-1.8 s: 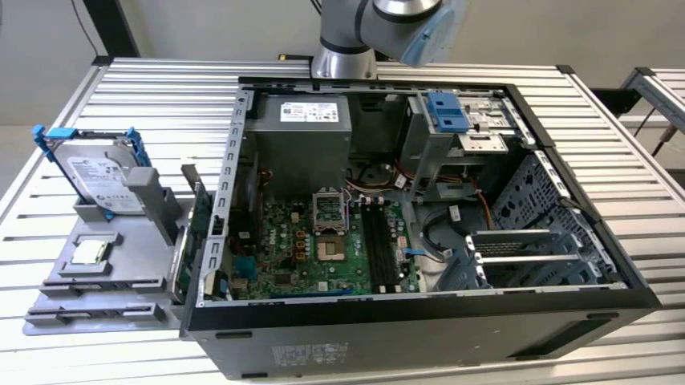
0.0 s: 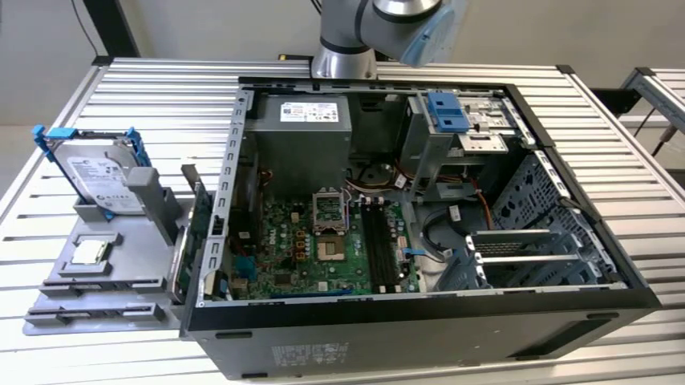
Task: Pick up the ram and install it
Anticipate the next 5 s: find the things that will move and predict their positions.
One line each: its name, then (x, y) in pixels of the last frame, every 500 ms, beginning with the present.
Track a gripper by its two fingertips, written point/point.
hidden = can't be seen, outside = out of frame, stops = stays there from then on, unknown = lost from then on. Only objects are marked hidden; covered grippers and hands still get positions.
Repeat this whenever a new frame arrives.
gripper: outside outside outside outside outside outside outside outside outside (4, 175)/outside (10, 181)/outside

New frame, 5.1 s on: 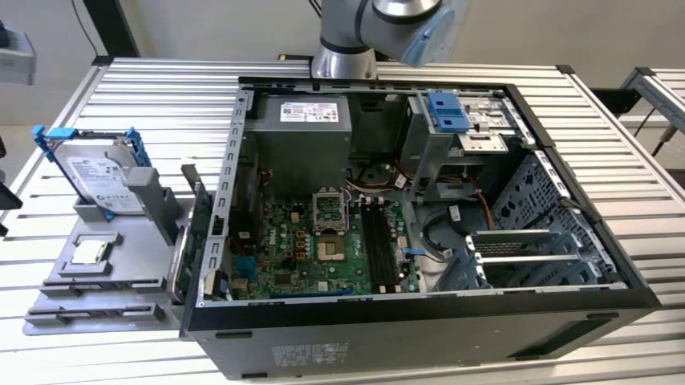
gripper: (11, 182)/outside (16, 186)/outside (20, 191)/outside (24, 194)/outside (27, 197)/outside (28, 198)/outside (28, 198)/outside (30, 200)/outside (33, 203)/outside stops

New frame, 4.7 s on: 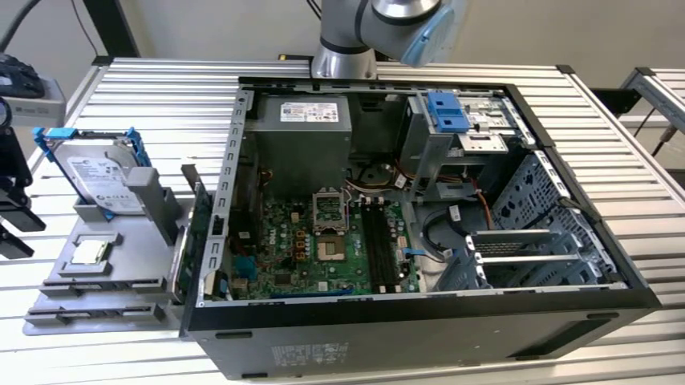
gripper: (35, 204)/outside (35, 205)/outside (35, 205)/outside (37, 206)/outside (41, 211)/(4, 290) (46, 216)/(11, 294) (50, 220)/(16, 298) (53, 227)/(19, 305) (53, 237)/(20, 317) (54, 243)/(21, 324) (55, 244)/(23, 324)

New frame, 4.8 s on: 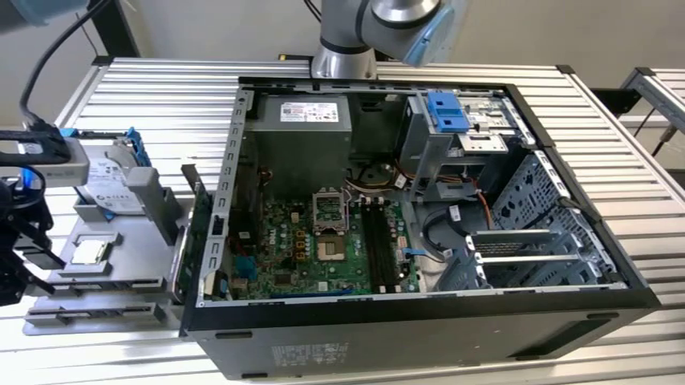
gripper: (55, 244)/(22, 324) (55, 244)/(23, 324) (55, 247)/(23, 328) (56, 250)/(24, 330) (58, 253)/(26, 333) (61, 257)/(30, 338) (64, 263)/(35, 343) (69, 267)/(40, 346) (73, 271)/(43, 349) (76, 274)/(46, 352) (80, 277)/(50, 354)

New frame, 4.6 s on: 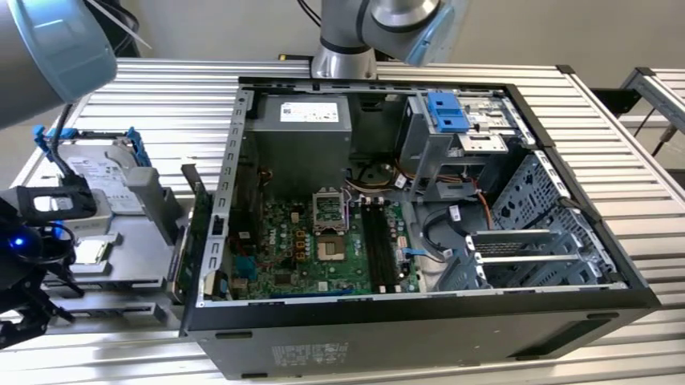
gripper: (77, 274)/(46, 352) (81, 278)/(51, 354) (85, 281)/(55, 356) (86, 282)/(57, 357) (86, 282)/(57, 357) (79, 320)/(79, 320) (79, 320)/(79, 320) (79, 320)/(79, 320) (78, 320)/(78, 320) (75, 318)/(75, 318) (72, 316)/(72, 316)

